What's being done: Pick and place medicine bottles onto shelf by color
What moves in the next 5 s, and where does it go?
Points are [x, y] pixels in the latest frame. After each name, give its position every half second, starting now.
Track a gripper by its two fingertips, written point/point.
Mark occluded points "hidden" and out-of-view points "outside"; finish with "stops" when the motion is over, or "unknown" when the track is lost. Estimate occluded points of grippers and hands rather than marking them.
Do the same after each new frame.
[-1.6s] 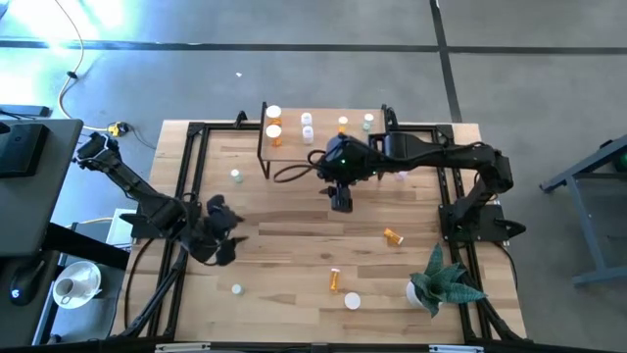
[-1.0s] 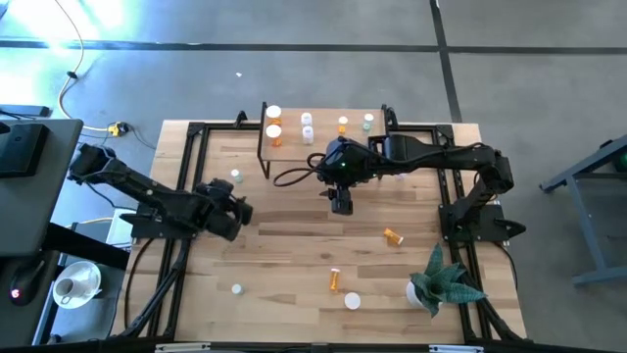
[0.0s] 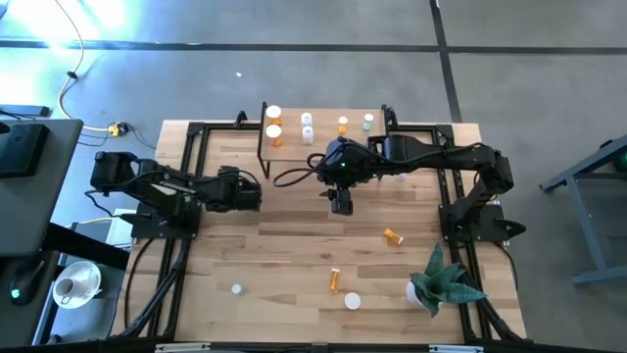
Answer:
green medicine bottle with white cap: hidden hidden hidden hidden hidden hidden [278, 235] [285, 228] [291, 223] stops
robot's left gripper: [227, 180]/[242, 182] [229, 176]/[243, 179] [232, 178]/[241, 180] [234, 179]/[239, 180] [237, 190]/[242, 193] [263, 223]/[265, 229] [286, 235]/[287, 241] [296, 229]/[296, 236] [302, 221]/[302, 228] stops
robot's right gripper: [321, 195]/[321, 180] [321, 195]/[321, 180] [321, 195]/[321, 180] [321, 195]/[321, 180] [325, 205]/[324, 190] [328, 228]/[323, 212] [314, 250]/[306, 235] [292, 239]/[288, 223] [295, 229]/[291, 213] stops

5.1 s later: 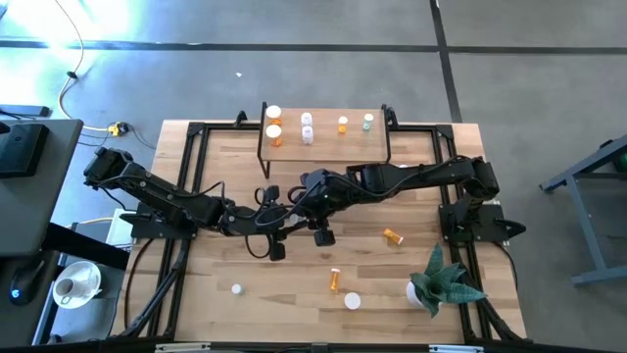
green medicine bottle with white cap: [292, 222] hidden [315, 187] [329, 173] [350, 149] [366, 136] stops
robot's left gripper: [305, 218]/[306, 225] [305, 217]/[306, 226] [302, 215]/[304, 230] [300, 227]/[300, 242] stops
robot's right gripper: [295, 225]/[293, 217] [296, 225]/[294, 217] [303, 207]/[302, 199] [329, 168]/[330, 160] [351, 136]/[355, 130] [362, 135]/[367, 131] [365, 138]/[370, 134] [361, 139]/[365, 135] [363, 137]/[368, 134] [361, 139]/[370, 132] [365, 135]/[375, 127]

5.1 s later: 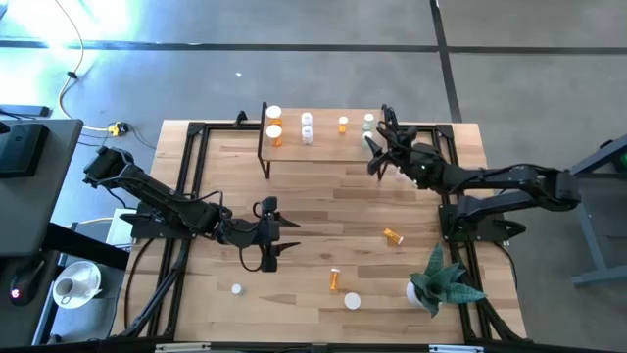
small orange medicine bottle with white cap: [393, 236] [393, 236] [393, 236] [393, 236] [393, 236] hidden [393, 236] hidden hidden [330, 230] [332, 210]
robot's left gripper: [300, 227]/[300, 242] [300, 227]/[300, 242] [300, 227]/[300, 242] [299, 228]/[299, 242] [298, 228]/[298, 242] [298, 228]/[298, 242] [298, 228]/[298, 242] [298, 228]/[298, 242] [297, 234]/[298, 247] [304, 234]/[305, 246] [310, 225]/[312, 237]
robot's right gripper: [365, 137]/[375, 129] [364, 181]/[370, 170] [364, 216]/[367, 203] [365, 218]/[369, 205] [382, 234]/[387, 222] [386, 239]/[392, 228] [391, 238]/[395, 231] [386, 241]/[388, 237] [356, 237]/[356, 232] [329, 232]/[326, 228] [334, 209]/[331, 209]

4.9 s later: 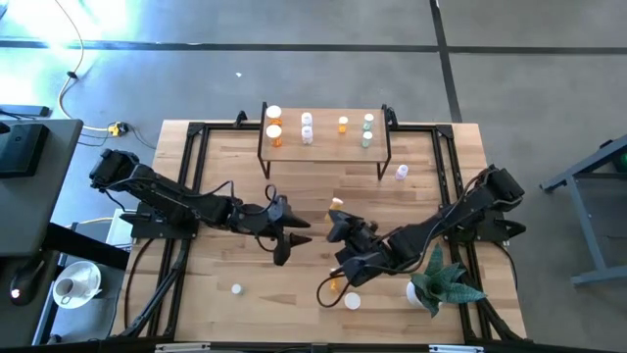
small orange medicine bottle with white cap: [333, 209] [329, 215] [324, 218] [318, 220] [315, 221] [315, 222] [316, 221] [316, 212] [308, 202] [296, 197] [283, 192]
robot's left gripper: [310, 227]/[311, 239] [314, 220]/[315, 233] [314, 221]/[315, 234] [315, 221]/[317, 234] [316, 225]/[316, 235] [316, 228]/[316, 235] [316, 226]/[316, 233] [316, 209]/[317, 216] [307, 202]/[309, 209] [289, 193]/[291, 199] [285, 193]/[287, 200]
robot's right gripper: [334, 211]/[330, 211] [332, 214]/[329, 214] [325, 220]/[321, 221] [318, 223]/[315, 224] [314, 226]/[311, 228] [315, 225]/[311, 226] [315, 225]/[309, 226] [318, 222]/[311, 220] [316, 203]/[311, 199] [312, 177]/[312, 168] [311, 156]/[318, 140]

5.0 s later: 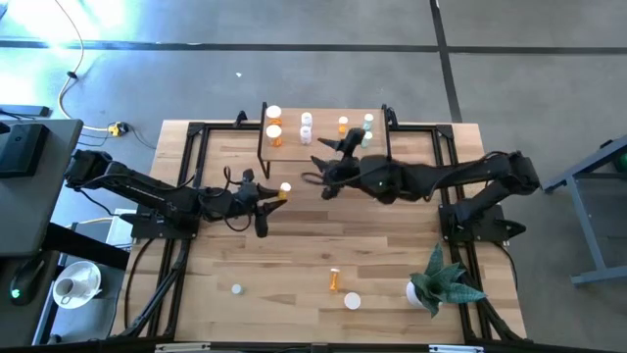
small orange medicine bottle with white cap: [283, 192] [288, 197] [293, 201] [298, 206] [299, 203] [300, 201] [301, 199] [302, 199] [312, 183] [322, 166] [348, 134]
robot's left gripper: [285, 193]/[287, 200] [287, 202]/[288, 209] [294, 207]/[295, 214] [301, 207]/[302, 214] [301, 201]/[302, 208] [303, 200]/[304, 208] [303, 198]/[305, 205] [303, 198]/[305, 205] [302, 196]/[304, 209] [300, 194]/[304, 211] [300, 199]/[303, 216]
robot's right gripper: [311, 156]/[318, 140] [301, 193]/[300, 176] [298, 209]/[295, 193] [298, 210]/[295, 193] [298, 210]/[295, 193] [298, 207]/[295, 190] [298, 204]/[296, 194] [298, 201]/[298, 193] [299, 201]/[298, 194] [314, 175]/[315, 167] [344, 128]/[348, 121]

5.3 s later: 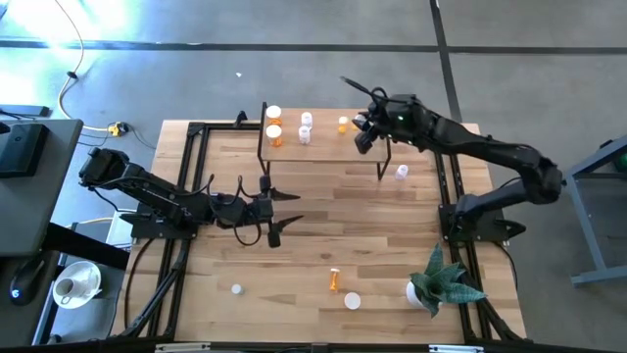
small orange medicine bottle with white cap: [358, 124] [344, 126] [343, 131] [343, 136] [342, 141] stops
robot's left gripper: [300, 199]/[303, 216] [300, 197]/[303, 214] [300, 198]/[303, 214] [300, 198]/[303, 214] [300, 198]/[303, 215] [300, 198]/[303, 215] [300, 197]/[303, 214] [294, 202]/[297, 219] [290, 211]/[291, 229] stops
robot's right gripper: [352, 121]/[357, 116] [340, 123]/[344, 119] [334, 136]/[338, 131] [336, 139]/[340, 134] [336, 142]/[342, 136] [335, 141]/[343, 132] [349, 140]/[357, 131] [366, 178]/[372, 167] [369, 220]/[373, 207] [360, 254]/[363, 239] [360, 289]/[359, 269]

